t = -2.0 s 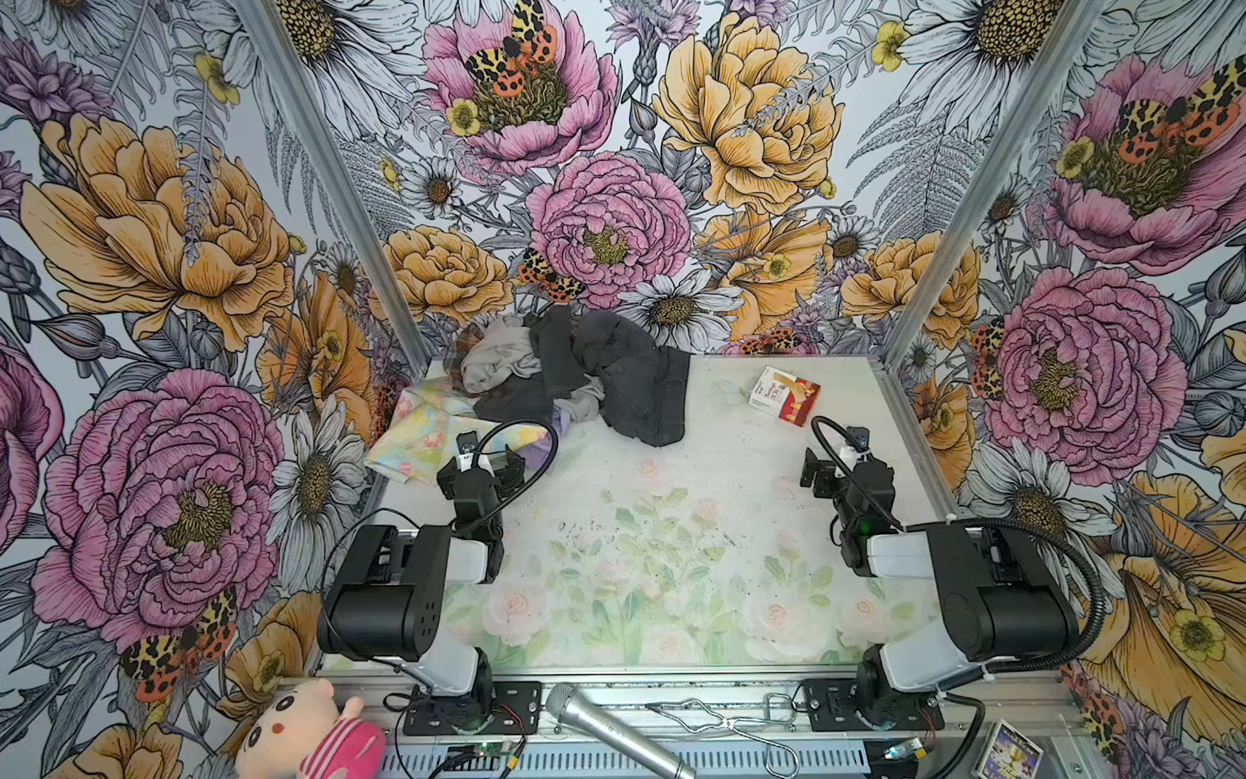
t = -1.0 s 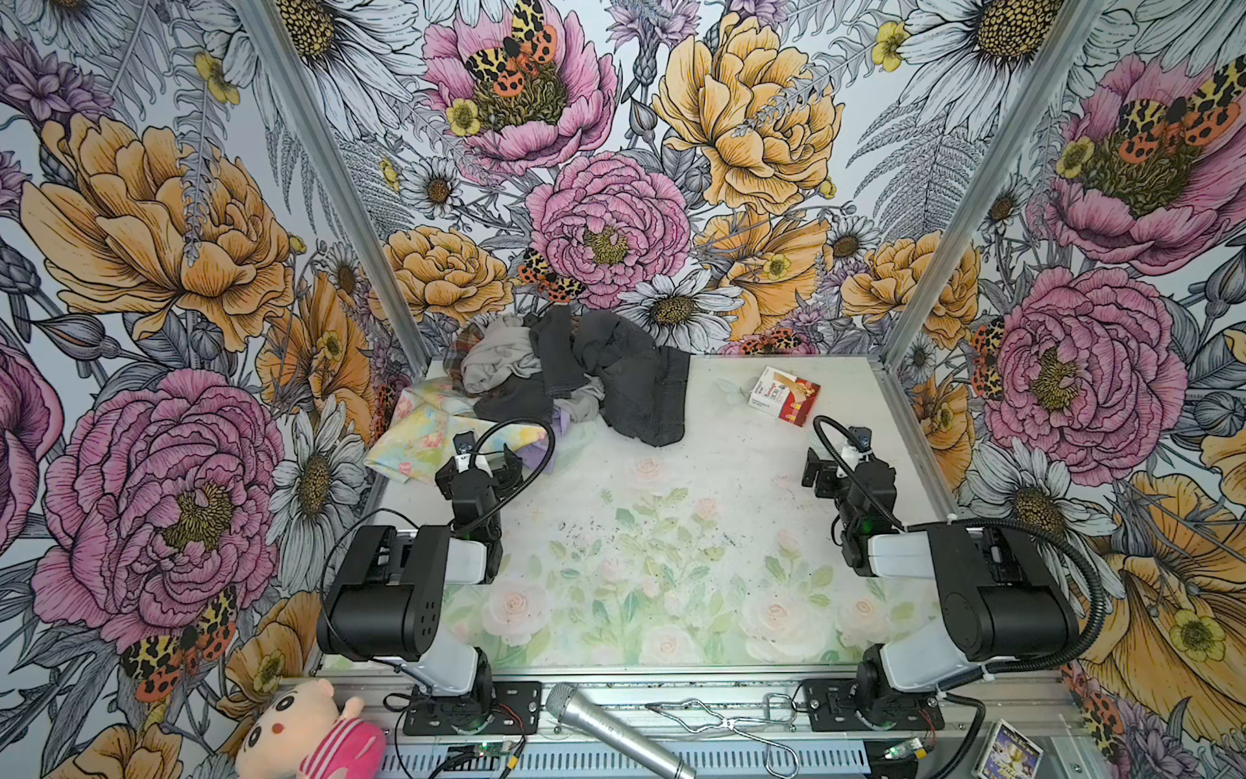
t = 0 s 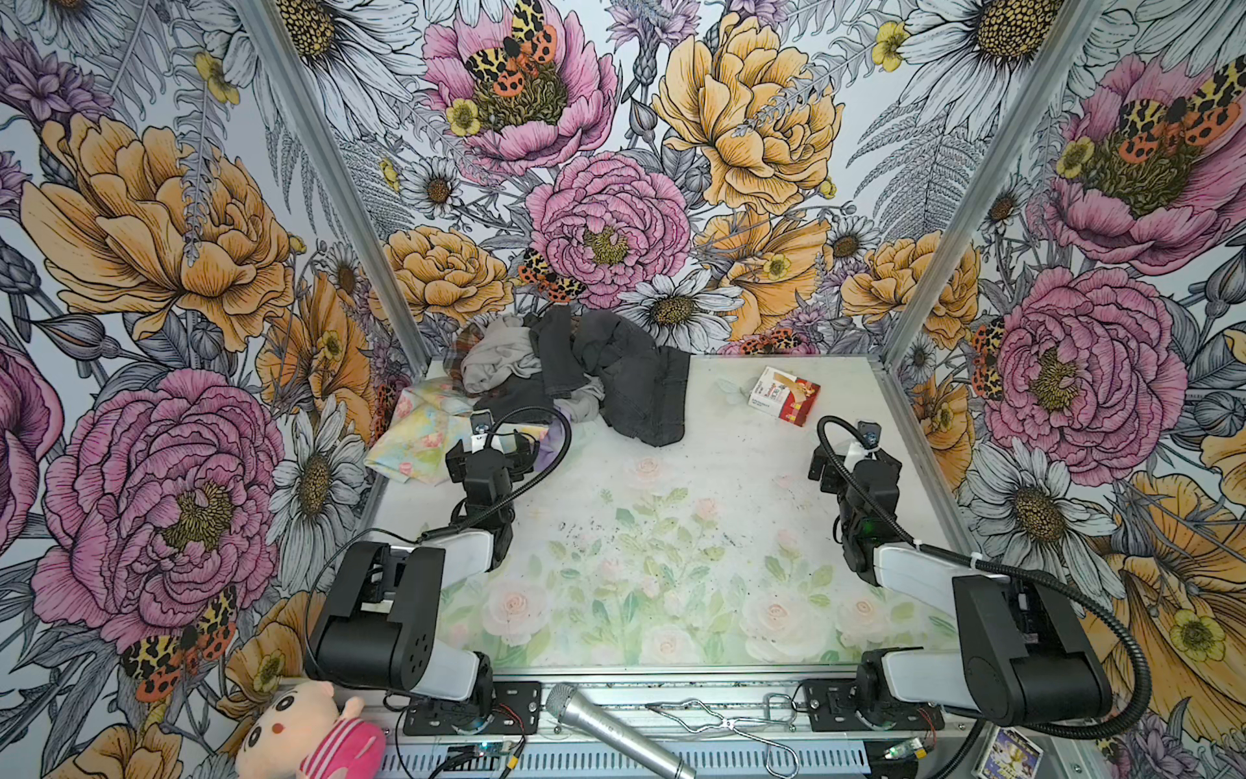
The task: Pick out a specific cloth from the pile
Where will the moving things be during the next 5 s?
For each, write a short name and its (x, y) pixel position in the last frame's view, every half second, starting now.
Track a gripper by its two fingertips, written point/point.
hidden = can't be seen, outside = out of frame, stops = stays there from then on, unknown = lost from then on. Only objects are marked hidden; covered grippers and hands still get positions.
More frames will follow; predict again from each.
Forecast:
robot's left gripper: (465, 442)/(515, 434) (502, 399)/(554, 397) (500, 418)/(552, 411) (467, 458)/(512, 436) (484, 461)/(525, 442) (531, 480)/(570, 473) (542, 472)/(572, 471) (540, 464)/(560, 463) (541, 465)/(561, 464) (549, 458)/(558, 457) (550, 452)/(551, 452)
robot's right gripper: (823, 443)/(875, 452) (825, 404)/(880, 417) (701, 396)/(747, 401) (570, 443)/(610, 435) (562, 455)/(596, 446) (659, 441)/(692, 438) (670, 453)/(703, 449) (662, 456)/(693, 452) stops

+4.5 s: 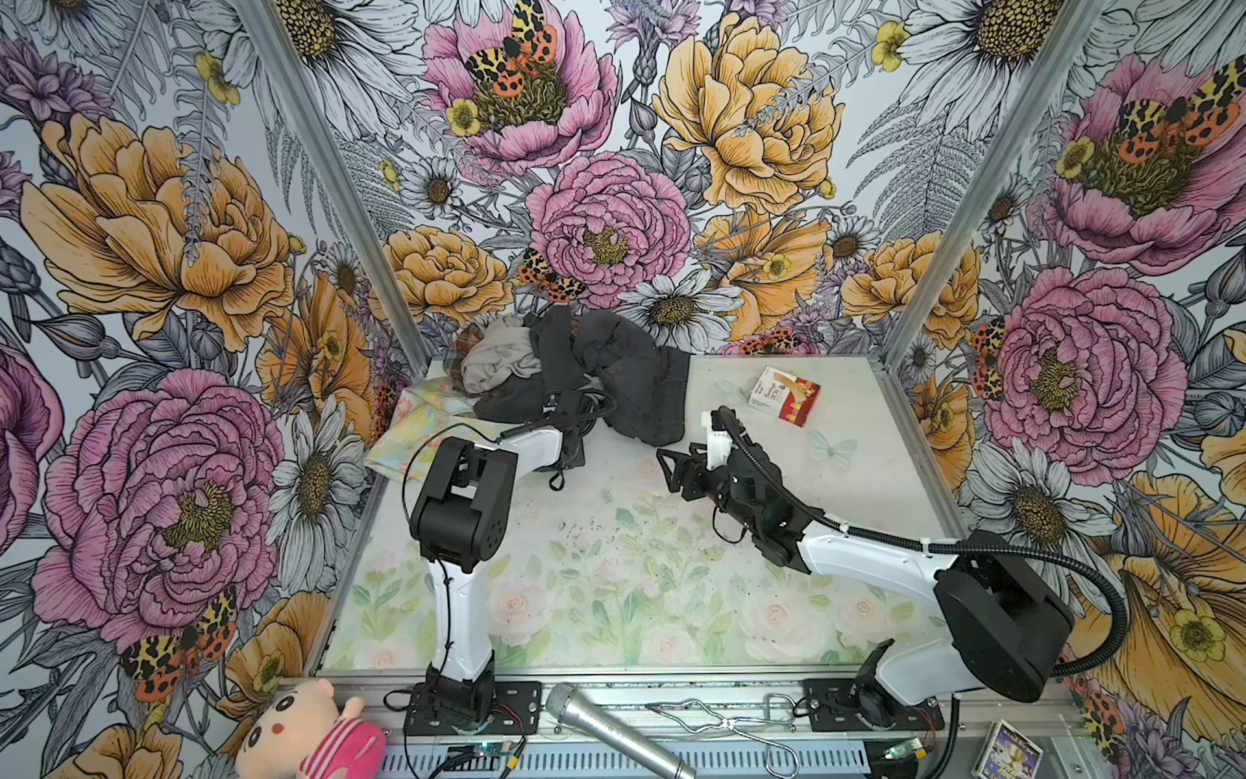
purple cloth: hidden hidden (533, 395) (537, 381) (550, 373) (567, 395) (573, 421) (577, 416) (591, 404) (610, 384) (640, 346)
robot's left gripper: (550, 458)/(558, 457) (550, 452)/(551, 452) (518, 350)/(519, 349) (523, 303)/(524, 302) (551, 262)/(552, 262) (570, 288)/(572, 288) (557, 339)/(558, 339) (541, 394)/(542, 394) (519, 420)/(556, 410) (535, 415)/(574, 407) (546, 417)/(586, 413)
robot's right gripper: (659, 451)/(689, 447) (660, 450)/(691, 446) (657, 450)/(688, 444) (645, 443)/(676, 436) (589, 408)/(624, 393) (548, 399)/(590, 385) (572, 340)/(616, 339) (588, 340)/(590, 340) (595, 306)/(596, 307) (617, 273)/(618, 273) (657, 210)/(658, 211)

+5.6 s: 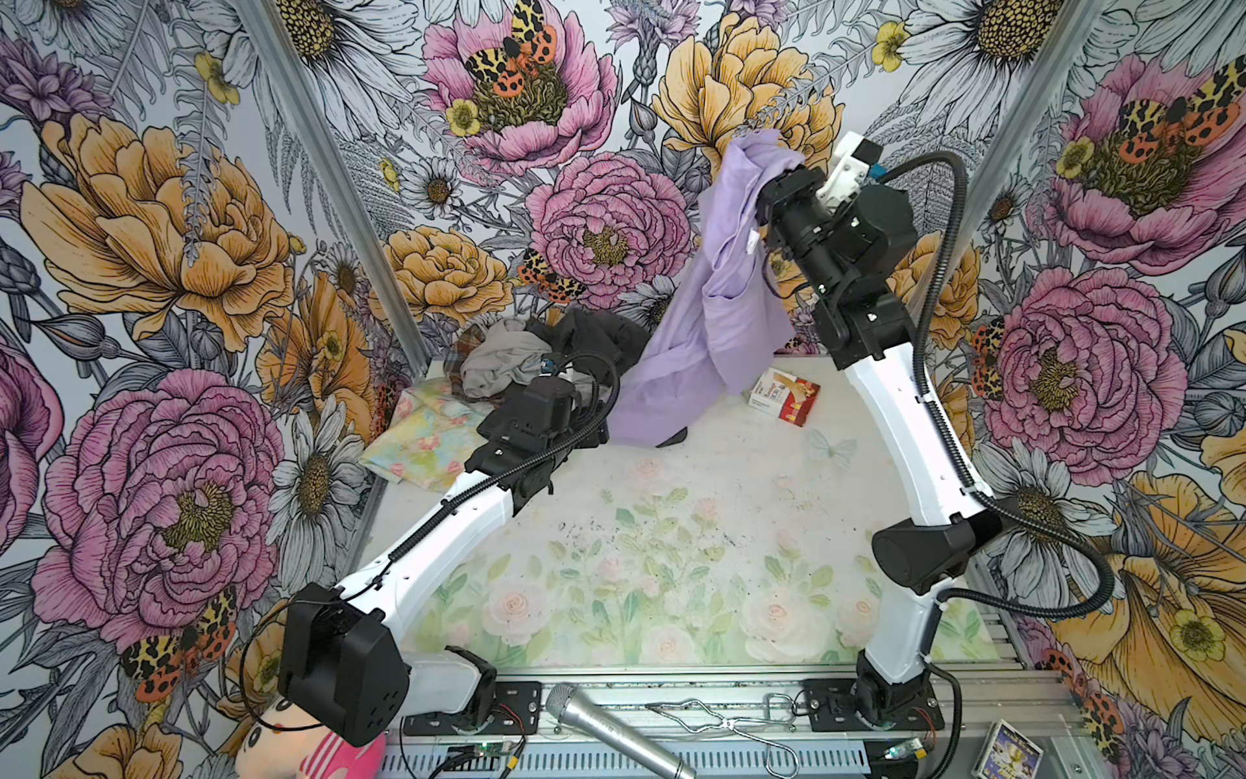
purple cloth: (713, 312) (804, 366) (855, 413) (885, 418) (901, 433) (876, 455) (852, 477) (834, 495) stops
robot's left gripper: (565, 410)/(605, 408) (593, 404)/(633, 405) (603, 405)/(642, 407) (609, 397)/(649, 400) (615, 398)/(654, 402) (614, 401)/(653, 405) (610, 408)/(649, 411) (587, 401)/(626, 401) (553, 387)/(597, 384) (539, 395)/(586, 394) (502, 393)/(544, 379)
robot's right gripper: (750, 151)/(750, 153) (857, 204)/(857, 207) (931, 277)/(931, 279) (1004, 268)/(1003, 270) (964, 305)/(964, 307) (884, 392)/(884, 394) (877, 453)/(879, 455) (863, 469)/(865, 471) (856, 477)/(862, 480) (851, 473)/(867, 483) (839, 467)/(873, 485)

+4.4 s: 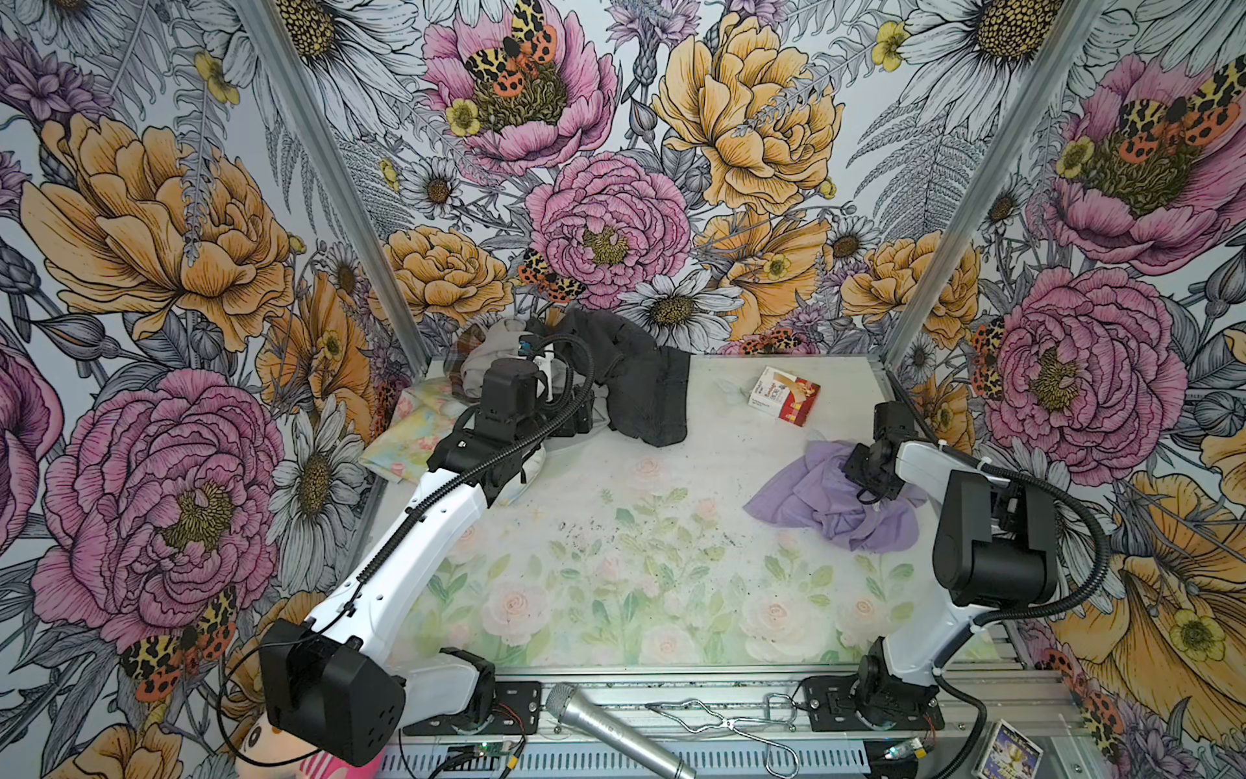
robot's left gripper: (544, 395)/(591, 395) (506, 392)/(549, 380) (497, 392)/(538, 378) (497, 393)/(538, 378) (501, 394)/(549, 383) (489, 411)/(540, 404) (468, 430)/(522, 421) (433, 454)/(483, 436) (460, 454)/(508, 445) stops
robot's right gripper: (852, 475)/(867, 484) (841, 467)/(873, 484) (835, 464)/(872, 482) (843, 450)/(882, 469) (840, 386)/(889, 402) (842, 367)/(899, 378) (839, 400)/(895, 410) (829, 443)/(882, 454) (827, 453)/(879, 463) (821, 457)/(871, 466) (814, 446)/(864, 452)

